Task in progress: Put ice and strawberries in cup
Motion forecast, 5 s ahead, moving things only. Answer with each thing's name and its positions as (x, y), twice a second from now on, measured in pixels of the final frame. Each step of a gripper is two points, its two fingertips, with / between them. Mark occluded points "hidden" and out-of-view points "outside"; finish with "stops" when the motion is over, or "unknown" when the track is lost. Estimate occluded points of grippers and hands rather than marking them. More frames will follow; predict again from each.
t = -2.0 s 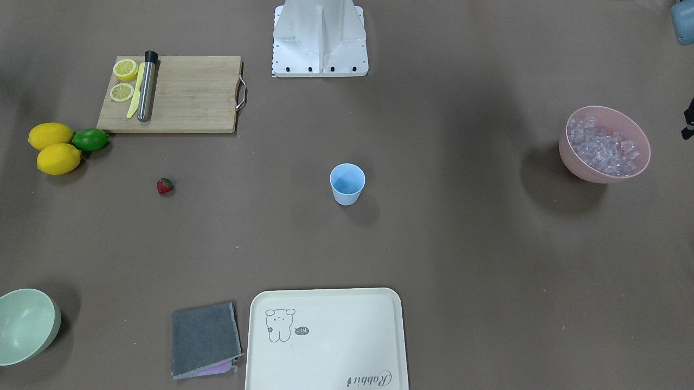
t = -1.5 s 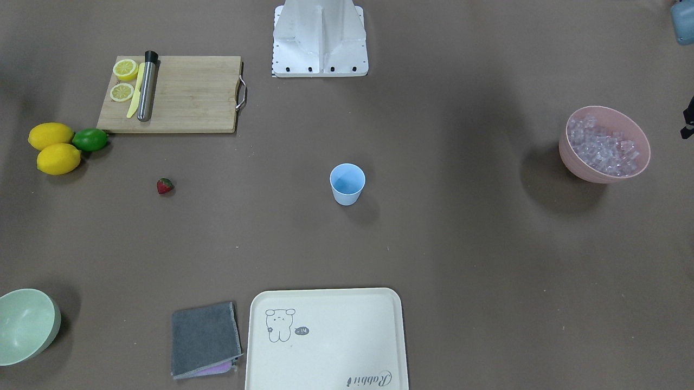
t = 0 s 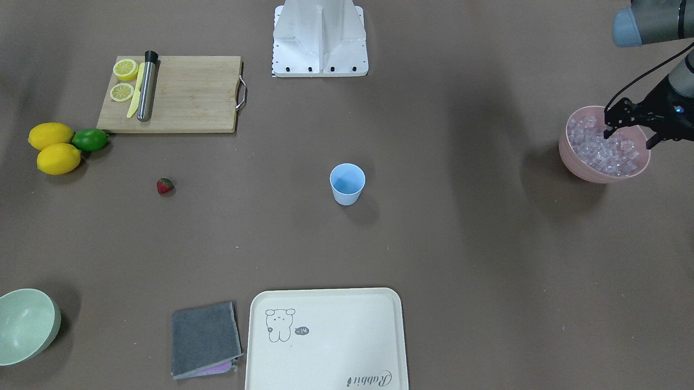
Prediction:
clear ice cube: (605, 143) (605, 143) (605, 143) (605, 143) (605, 143) (606, 142) (582, 143) (509, 151) (449, 160) (408, 169) (367, 178)
robot's left gripper: (646, 146)/(606, 137) (627, 143)/(591, 135) (618, 143)/(590, 137) (610, 144)/(593, 141) (607, 144)/(598, 142) (610, 142)/(601, 140) (604, 143)/(594, 141) (536, 157)/(526, 155) (428, 156)/(418, 155) (376, 160)/(366, 159) (355, 170)/(345, 169)

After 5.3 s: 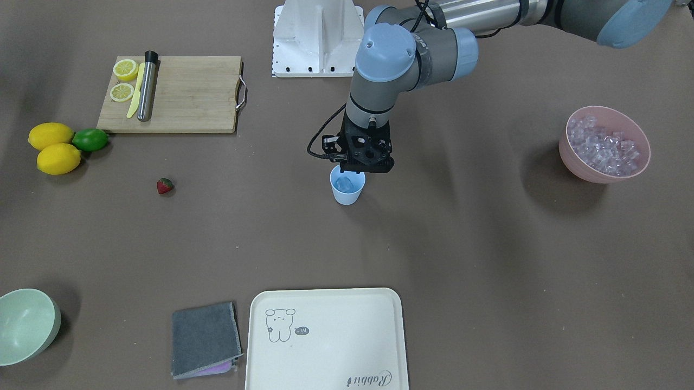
robot's left gripper: (356, 171)/(345, 171) (424, 167)/(387, 165) (505, 167)/(468, 166) (577, 154)/(543, 154) (603, 140)/(572, 139) (615, 130)/(587, 131) (613, 131)/(587, 134) (602, 137)/(580, 138) (589, 137)/(573, 137) stops

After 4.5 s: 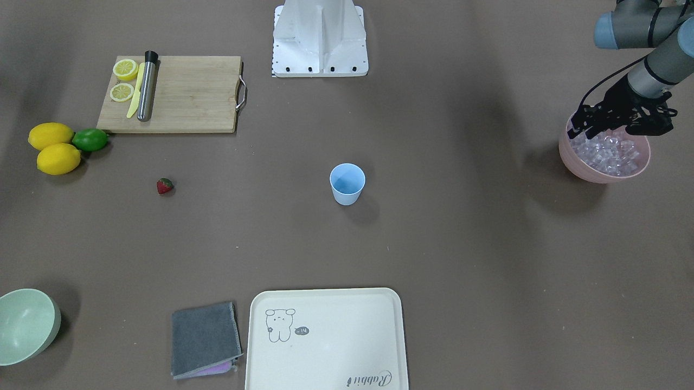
clear ice cube: (577, 136) (577, 136) (576, 136) (572, 131) (551, 142) (530, 153) (441, 163) (383, 172) (364, 179) (346, 185) (346, 186)
robot's left gripper: (586, 137)/(570, 137) (585, 137)/(571, 137) (581, 136)/(573, 136) (580, 131)/(573, 130) (587, 129)/(579, 128) (548, 154)/(538, 154) (441, 167)/(431, 167) (378, 171)/(368, 172) (355, 173)/(345, 174) (368, 179)/(345, 180) (447, 188)/(416, 187)
robot's right gripper: outside outside outside outside outside outside outside outside outside outside (0, 129)/outside

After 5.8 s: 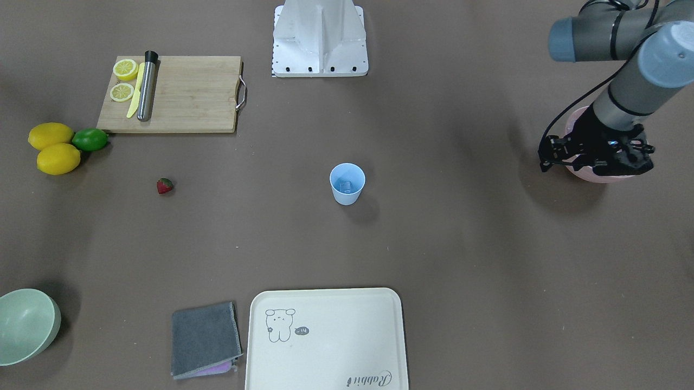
robot's left gripper: (572, 168)/(543, 169) (623, 139)/(597, 147) (628, 128)/(608, 140) (609, 129)/(593, 142) (599, 127)/(586, 141) (599, 118)/(586, 132) (593, 116)/(579, 130) (589, 117)/(575, 131) stops
robot's right gripper: outside outside (0, 122)/outside (0, 121)/outside (1, 118)/outside (1, 115)/outside (1, 110)/outside (1, 108)/outside stops

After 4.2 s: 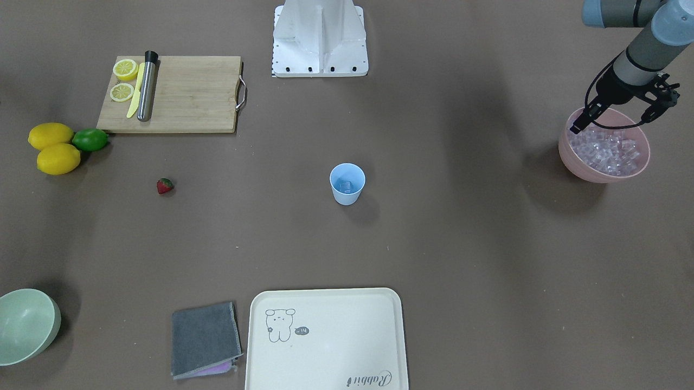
clear ice cube: (574, 132) (574, 132) (573, 133) (573, 133) (572, 133) (571, 132) (564, 136) (554, 143) (505, 155) (429, 169) (394, 177)
robot's left gripper: (587, 119)/(574, 132) (586, 120)/(574, 131) (585, 121)/(573, 131) (584, 123)/(574, 132) (581, 125)/(573, 132) (577, 127)/(572, 132) (585, 126)/(580, 130) (585, 130)/(580, 134) (512, 158)/(505, 161) (421, 168)/(412, 170) (366, 179)/(357, 180)
robot's right gripper: (1, 107)/outside (1, 106)/outside (1, 104)/outside (0, 103)/outside outside outside outside outside (7, 106)/outside (34, 120)/outside (71, 127)/(25, 140)

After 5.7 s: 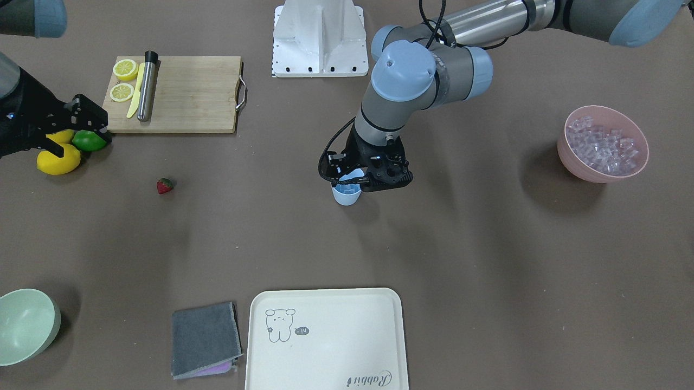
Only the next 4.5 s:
red strawberry: (165, 186) (165, 186) (165, 186) (165, 186) (165, 186) (168, 187) (173, 188) (219, 181) (274, 172) (327, 164)
robot's left gripper: (366, 181)/(337, 185) (414, 191)/(376, 195) (434, 197)/(395, 201) (436, 198)/(397, 203) (436, 198)/(397, 203) (436, 198)/(397, 203) (445, 200)/(406, 206) (520, 208)/(480, 209) (589, 208)/(546, 206) (614, 208)/(570, 206)
robot's right gripper: (112, 140)/(68, 153) (150, 155)/(108, 167) (170, 179)/(133, 189) (175, 182)/(141, 190) (177, 181)/(148, 188) (178, 181)/(154, 186) (178, 183)/(165, 187) (223, 179)/(209, 183) (300, 160)/(285, 163) (342, 158)/(327, 161)

